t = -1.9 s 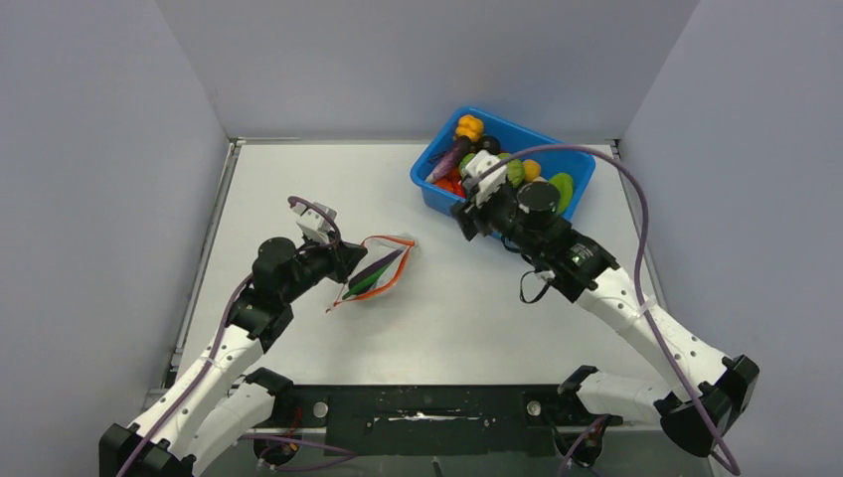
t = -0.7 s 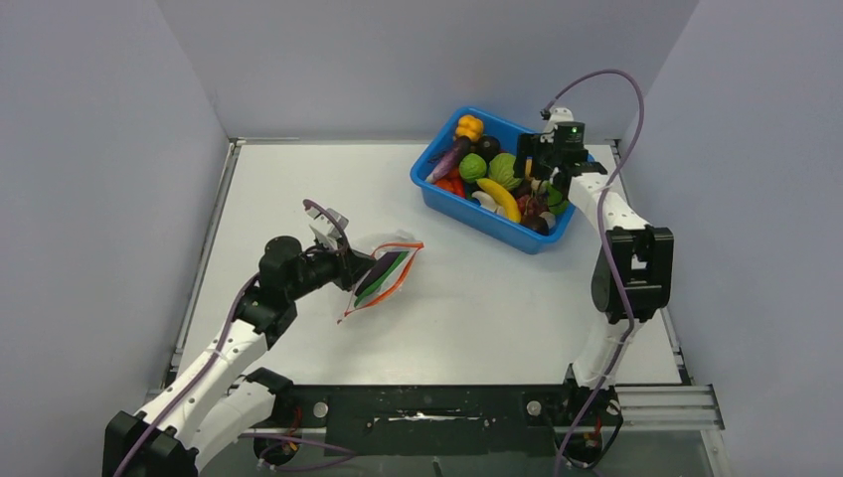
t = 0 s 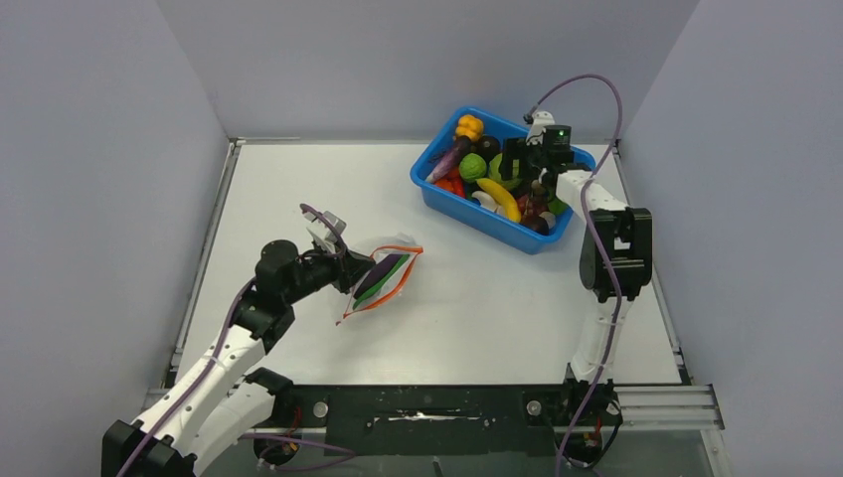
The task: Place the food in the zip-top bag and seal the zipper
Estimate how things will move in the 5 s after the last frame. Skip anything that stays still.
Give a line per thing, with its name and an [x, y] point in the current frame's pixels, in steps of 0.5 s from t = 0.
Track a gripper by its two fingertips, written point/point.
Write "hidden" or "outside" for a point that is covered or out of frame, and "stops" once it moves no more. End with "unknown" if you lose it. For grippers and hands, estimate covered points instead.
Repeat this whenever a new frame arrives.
large green cabbage: [507, 170] [507, 170] [507, 170] [510, 169] [522, 170] [491, 174] [456, 200] [421, 224] [411, 241] [406, 243] [402, 248]
dark purple eggplant: [377, 274] [377, 275] [377, 275] [376, 274] [376, 271] [377, 266] [373, 265] [372, 272] [372, 281] [364, 288] [357, 293]
robot's left gripper: [375, 261]/[375, 261] [375, 261]/[375, 261] [374, 260]/[374, 260] [371, 257]/[371, 257] [371, 250]/[371, 250] [372, 239]/[372, 239] [376, 239]/[376, 239] [381, 238]/[381, 238] stops
robot's right gripper: [500, 169]/[527, 166] [496, 172]/[522, 168] [497, 170]/[515, 165] [503, 173]/[521, 168] [517, 175]/[536, 171] [484, 178]/[505, 168] [455, 213]/[472, 197] [423, 235]/[432, 218] [414, 252]/[424, 237] [404, 249]/[418, 243] [390, 244]/[412, 239]

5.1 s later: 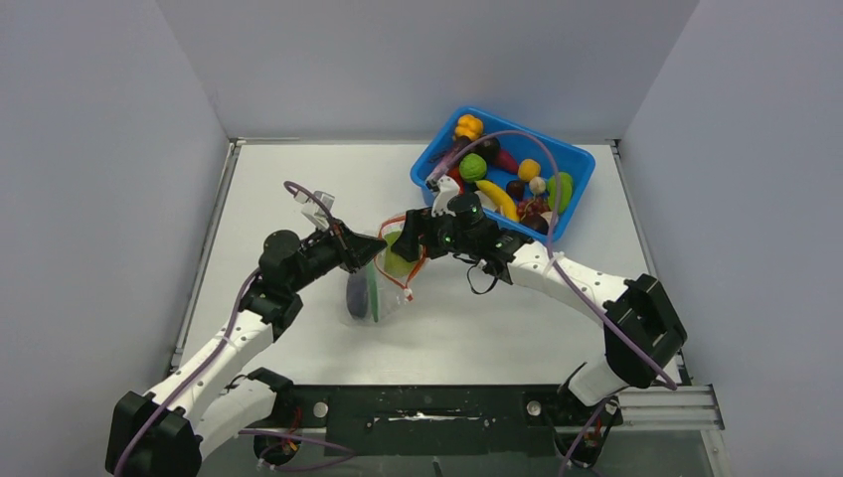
clear zip-top bag with orange zipper: [383, 271] [382, 274] [382, 275] [394, 268] [400, 265] [396, 268] [392, 270] stops
large green cabbage: [402, 253] [390, 264] [383, 271] [404, 272] [414, 272] [400, 271] [389, 270] stops
dark purple eggplant: [357, 294] [351, 294] [348, 294] [383, 300] [402, 305] [386, 306] [373, 307] stops
long green pepper: [373, 296] [369, 297] [366, 298] [390, 303] [404, 307] [394, 307] [386, 307] stops
robot's right gripper: [393, 247]/[417, 241] [407, 235]/[428, 228] [409, 258]/[432, 253] [410, 236]/[410, 236] [405, 235]/[405, 235] [409, 239]/[415, 237] [442, 219]/[466, 214] [486, 181]/[514, 179] [535, 177]/[567, 177] [548, 179]/[580, 177] [549, 176]/[579, 174]

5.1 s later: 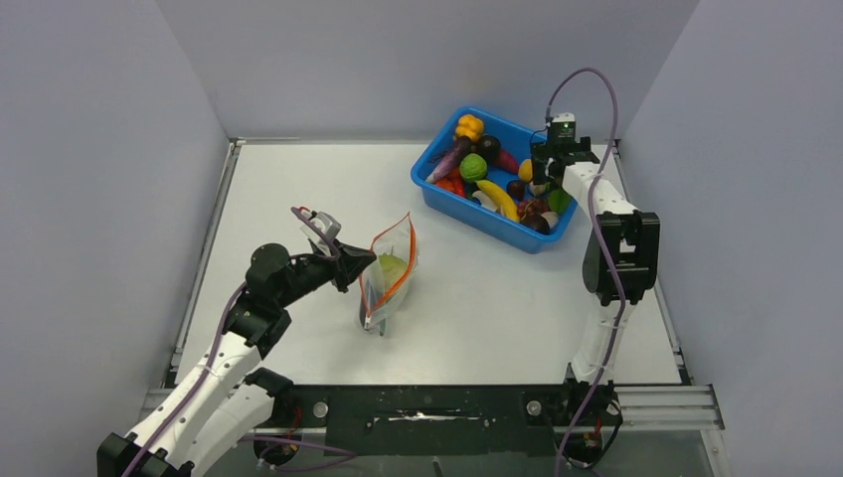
green ridged starfruit: [560, 192] [560, 192] [559, 192] hidden hidden hidden [452, 182] [410, 205] [385, 230] [381, 256] [380, 275]
robot's left gripper: [376, 255]/[376, 255] [376, 255]/[376, 255] [376, 255]/[376, 255] [375, 255]/[375, 255] [375, 256]/[375, 256] [374, 247]/[374, 247] [373, 238]/[373, 238] stops
robot's right gripper: [546, 178]/[577, 176] [546, 184]/[573, 180] [548, 187]/[570, 184] [549, 188]/[565, 184] [543, 167]/[561, 163] [504, 165]/[524, 159] [447, 182]/[463, 170] [393, 209]/[404, 196] [377, 233]/[388, 221] [372, 254]/[382, 245] [376, 265]/[395, 253]

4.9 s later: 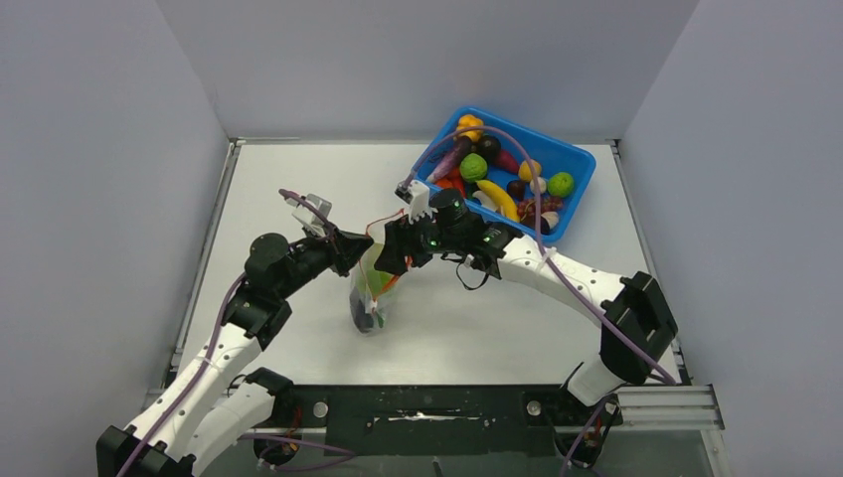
yellow banana: [501, 198] hidden [501, 198] [501, 198] [501, 198] [502, 198] [503, 196] [509, 195] [510, 186] [475, 191] [433, 212]
robot's right gripper: [375, 266]/[393, 255] [404, 229]/[426, 216] [467, 186]/[492, 180] [491, 182]/[507, 178] [485, 179]/[501, 171] [480, 189]/[493, 182] [483, 188]/[491, 183] [489, 181]/[498, 176] [502, 158]/[512, 153] [479, 167]/[488, 161] [436, 192]/[443, 184]

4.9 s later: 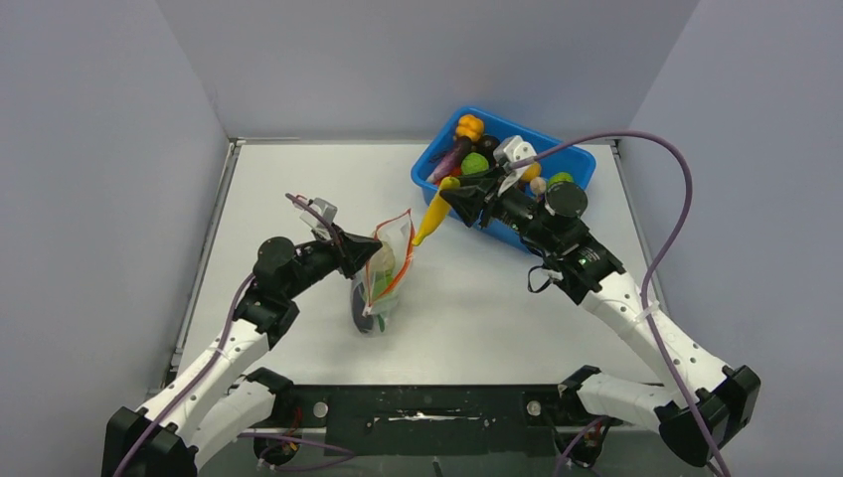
yellow banana: [436, 211] [414, 219] [399, 228] [388, 248] [386, 259] [391, 264] [396, 267] stops
robot's right gripper: [442, 190]/[449, 182] [415, 199]/[423, 192] [403, 208]/[410, 202] [389, 224]/[396, 219] [386, 241]/[395, 238] [386, 244]/[406, 236] [406, 224]/[430, 211] [465, 188]/[486, 181] [482, 181]/[510, 176] [470, 166]/[498, 161] [466, 167]/[494, 162]

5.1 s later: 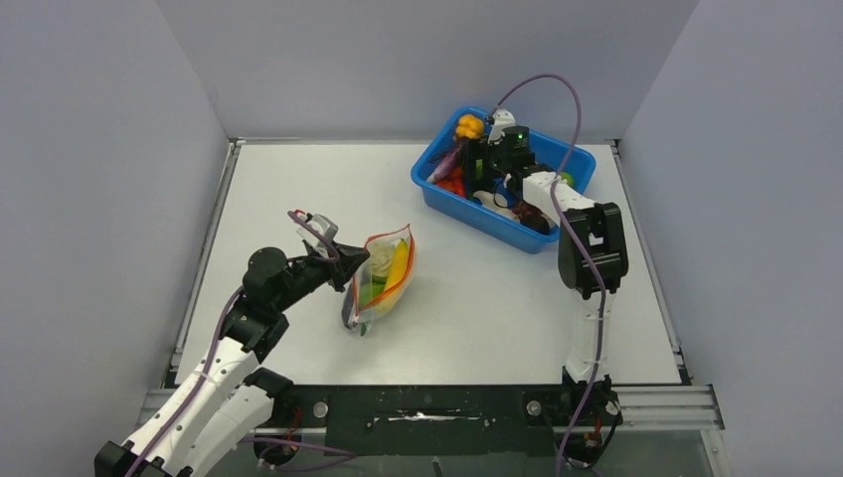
small round green bumpy fruit: [477, 167] [478, 167] [478, 166] [486, 165] [450, 192] [412, 230] [387, 261] [384, 274] stops
light purple eggplant: [449, 159] [449, 161] [452, 165] [460, 182] stops
robot's right gripper: [463, 166]/[491, 162] [466, 167]/[487, 164] [469, 171]/[489, 167] [478, 172]/[499, 167] [446, 201]/[467, 188] [398, 249]/[414, 228] [385, 270]/[401, 248] [385, 272]/[406, 246] [392, 258]/[413, 233] [452, 216]/[474, 202] [494, 179]/[521, 174]

